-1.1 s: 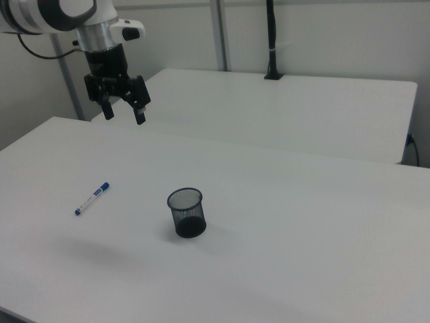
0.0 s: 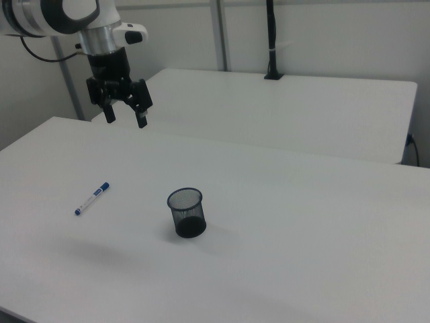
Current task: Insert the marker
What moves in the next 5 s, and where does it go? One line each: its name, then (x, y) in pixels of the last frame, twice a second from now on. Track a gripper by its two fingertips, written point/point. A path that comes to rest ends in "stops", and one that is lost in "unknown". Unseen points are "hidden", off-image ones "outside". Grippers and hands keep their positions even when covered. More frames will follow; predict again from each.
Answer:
blue and white marker: (92, 199) (92, 199) (92, 199) (92, 199) (92, 199) (92, 199) (93, 197) (94, 194) (108, 184) (140, 166) (166, 156)
gripper: (143, 126)/(114, 122) (139, 136)/(110, 133) (128, 152)/(98, 150) (117, 166)/(91, 163) (110, 182)/(90, 178) (110, 189)/(92, 184) (108, 192)/(94, 187) (105, 190)/(101, 189) (112, 167)/(108, 166) (146, 141)/(142, 139) (183, 143)/(179, 141)

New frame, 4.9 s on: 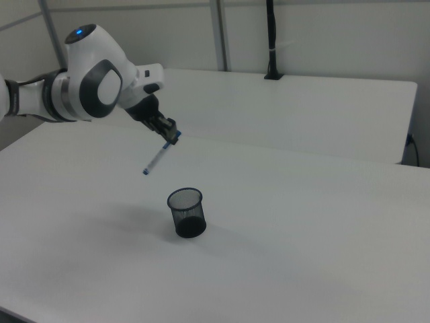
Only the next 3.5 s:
blue and white marker: (163, 153) (176, 166) (190, 180) (190, 191) (190, 202) (189, 206) stops
gripper: (174, 141)/(170, 140) (201, 150)/(196, 149) (201, 166)/(196, 165) (202, 173)/(196, 172) (205, 167)/(188, 163) (177, 135)/(153, 131) (143, 131)/(118, 126) (138, 125)/(110, 121)

